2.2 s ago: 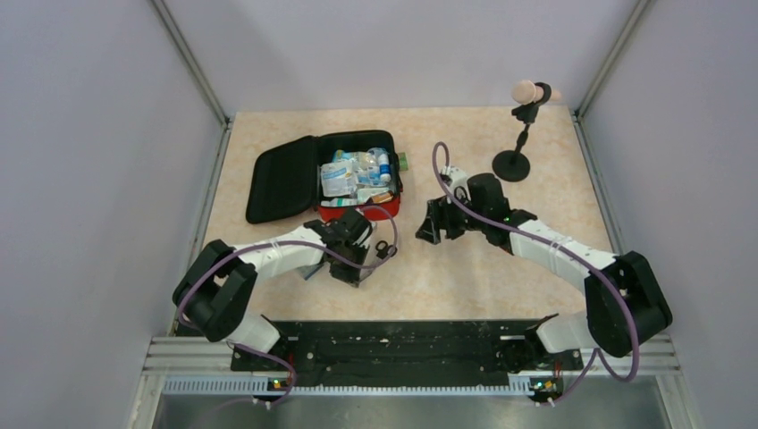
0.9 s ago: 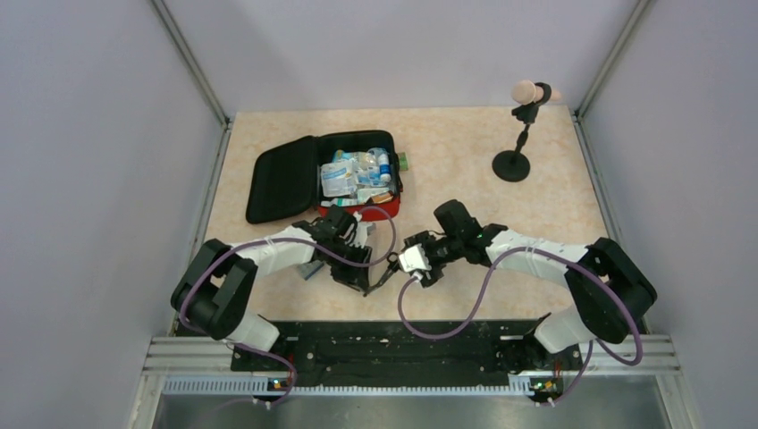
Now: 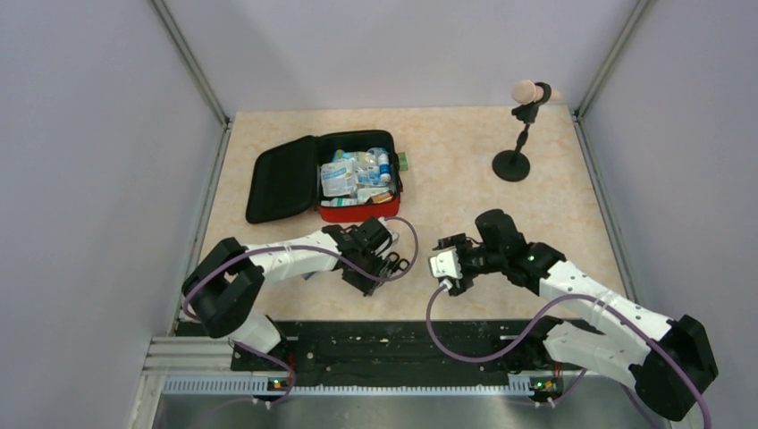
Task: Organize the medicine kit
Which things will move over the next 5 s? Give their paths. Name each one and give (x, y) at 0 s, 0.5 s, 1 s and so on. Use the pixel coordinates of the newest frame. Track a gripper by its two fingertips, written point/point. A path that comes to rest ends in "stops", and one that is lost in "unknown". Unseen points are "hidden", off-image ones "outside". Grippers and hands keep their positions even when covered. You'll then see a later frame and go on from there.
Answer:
black scissors: (388, 271) (392, 277) (397, 282) (397, 282) (397, 282) (397, 282) hidden hidden (407, 290) stops
robot's left gripper: (362, 288)/(371, 294) (366, 293)/(367, 294) (371, 295)/(371, 295) (376, 298)/(376, 298) (371, 284)/(377, 286) (375, 285)/(385, 294) (382, 303)/(393, 317) (385, 303)/(391, 310) (389, 307)/(390, 308) (392, 307)/(392, 307) (382, 299)/(391, 309)
robot's right gripper: (440, 277)/(434, 250) (439, 279)/(434, 252) (433, 290)/(422, 267) (413, 272)/(409, 266) (415, 273)/(413, 268) (434, 242)/(446, 224) (447, 230)/(464, 220) (450, 233)/(467, 223) (452, 232)/(468, 221) (445, 271)/(450, 251) (446, 294)/(442, 272)

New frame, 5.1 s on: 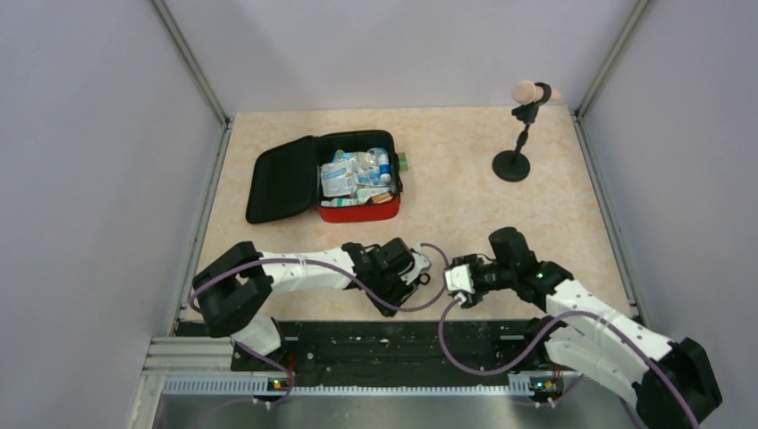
black scissors: (409, 290) (410, 290) (407, 286) (417, 294) (424, 303) (424, 303) (424, 303) (426, 305) stops
robot's left gripper: (385, 302)/(394, 314) (386, 304)/(391, 310) (388, 306)/(389, 307) (391, 308)/(391, 308) (387, 300)/(394, 305) (397, 296)/(405, 300) (399, 296)/(406, 300) (400, 290)/(409, 294) (402, 295)/(410, 297) (393, 277)/(402, 278) (386, 276)/(396, 276)
robot's right gripper: (449, 292)/(445, 269) (457, 293)/(453, 270) (458, 298)/(454, 275) (446, 292)/(440, 275) (439, 278)/(434, 260) (455, 299)/(449, 286) (456, 293)/(451, 283) (449, 280)/(449, 278) (455, 274)/(455, 272) (455, 279)/(448, 266) (450, 274)/(443, 264)

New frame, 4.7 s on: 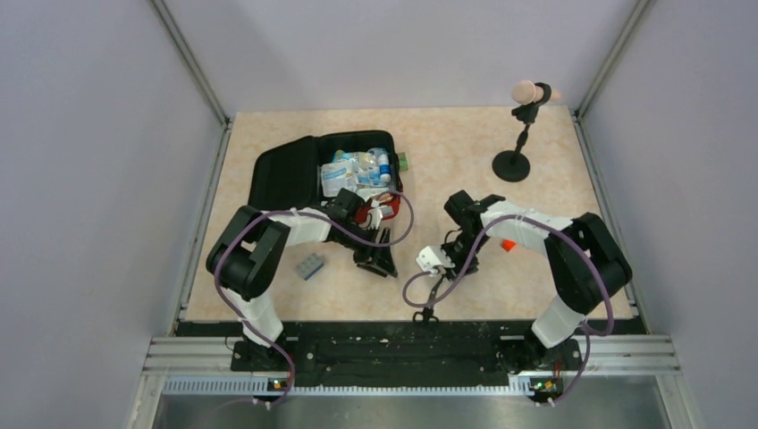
robot's left gripper: (388, 275)/(397, 275) (381, 270)/(391, 269) (380, 269)/(389, 267) (380, 269)/(390, 267) (394, 288)/(403, 286) (389, 293)/(399, 290) (384, 268)/(395, 264) (369, 246)/(379, 240) (349, 223)/(359, 216) (376, 235)/(387, 239) (435, 277)/(433, 287)
robot's right gripper: (455, 280)/(447, 269) (450, 279)/(443, 271) (446, 280)/(441, 273) (443, 282)/(442, 281) (435, 271)/(435, 271) (440, 280)/(436, 272) (421, 277)/(427, 266) (409, 285)/(417, 275) (393, 275)/(396, 270) (440, 253)/(454, 237) (481, 226)/(503, 219)

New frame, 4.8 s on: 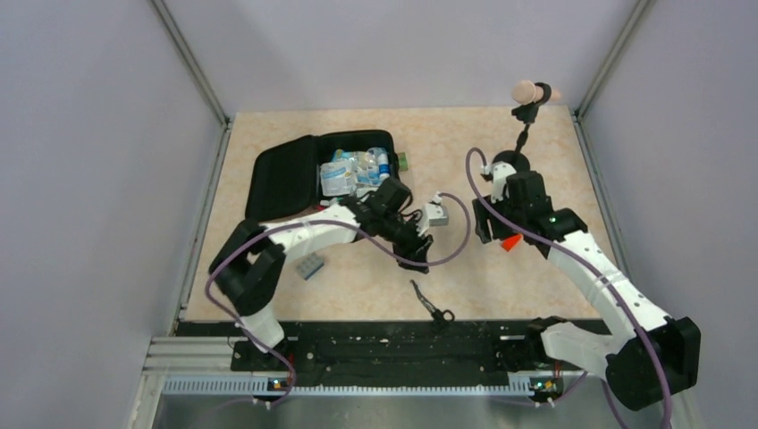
black scissors: (432, 305) (430, 297) (427, 289) (415, 276) (411, 274) (412, 260) (412, 222) (412, 185) (411, 157) (406, 148) (409, 150)
robot's left gripper: (426, 260)/(429, 271) (423, 294)/(418, 302) (419, 295)/(419, 296) (389, 281)/(388, 282) (389, 280)/(389, 281) (388, 279)/(388, 281) (356, 246)/(361, 258) (272, 193)/(300, 180) (263, 223)/(275, 195) (266, 234)/(264, 206) (256, 213)/(252, 189)
robot's right gripper: (478, 229)/(499, 222) (483, 229)/(505, 223) (482, 231)/(503, 225) (462, 244)/(475, 229) (435, 262)/(442, 259) (417, 276)/(420, 275) (422, 254)/(422, 254) (425, 195)/(426, 194) (423, 164)/(423, 164) (416, 155)/(417, 154) (420, 156)/(421, 156)

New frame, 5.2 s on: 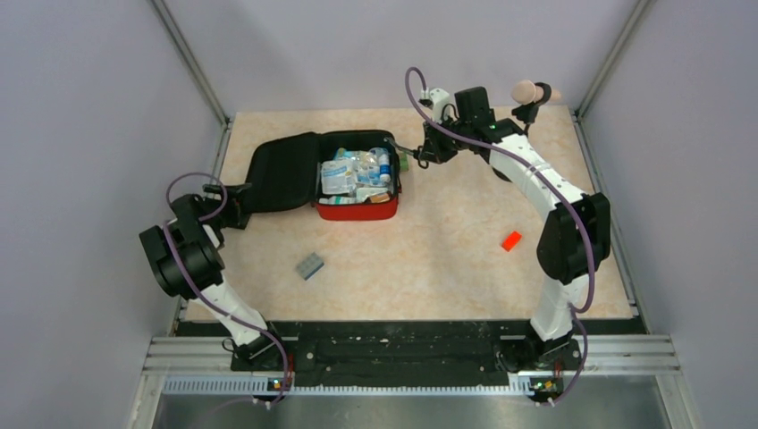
black scissors: (410, 150) (408, 154) (383, 138) (347, 120) (334, 115) (343, 118) (350, 127) (357, 130) (366, 135) (374, 143) (374, 143)
red medicine case with lid: (324, 174) (322, 168) (329, 163) (340, 160) (344, 160) (348, 161) (352, 161) (355, 162) stops
robot's left gripper: (253, 206)/(251, 184) (244, 176)/(247, 167) (266, 146)/(272, 143) (291, 144)/(302, 143) (296, 144)/(306, 145) (299, 143)/(310, 143) (299, 136)/(323, 132) (317, 137)/(339, 133) (332, 132)/(353, 136) (353, 137)/(374, 146) (343, 139)/(368, 150)
robot's right gripper: (421, 157)/(421, 157) (419, 161)/(420, 160) (395, 148)/(395, 147) (358, 124)/(359, 123) (344, 126)/(345, 125) (356, 124)/(356, 123) (359, 138)/(360, 137) (363, 136)/(364, 136) (382, 145)/(383, 144) (391, 151)/(392, 151) (388, 140)/(388, 141)

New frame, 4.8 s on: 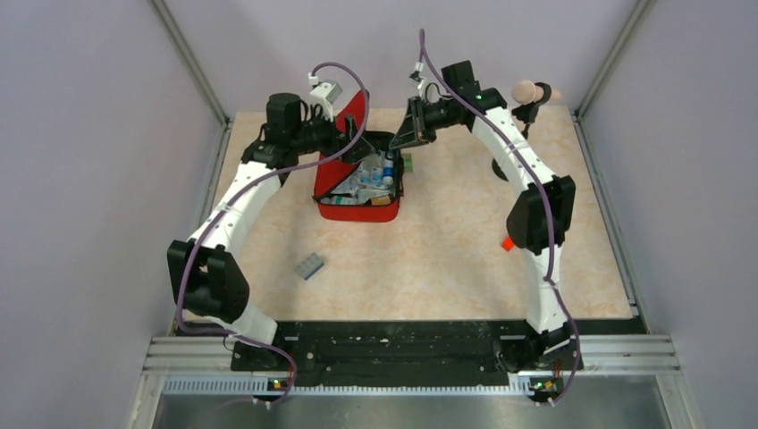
small green box: (406, 162) (406, 162) (406, 162) (413, 164) (423, 166) (427, 165) stops
robot's left gripper: (351, 140)/(374, 149) (344, 138)/(370, 156) (342, 154)/(343, 155) (349, 160)/(351, 161) (350, 160)/(352, 161) (344, 153)/(346, 154) (326, 136)/(328, 137) (331, 136)/(332, 136) (327, 136)/(328, 136) (304, 142)/(305, 142) (313, 143)/(315, 144)
robot's right gripper: (389, 148)/(390, 148) (384, 137)/(385, 137) (382, 139)/(383, 139) (374, 137)/(375, 138) (356, 146)/(363, 154) (361, 127)/(382, 149) (401, 136)/(419, 136) (474, 219)/(486, 201) (465, 200)/(478, 184) (426, 167)/(447, 159) (425, 164)/(445, 160)

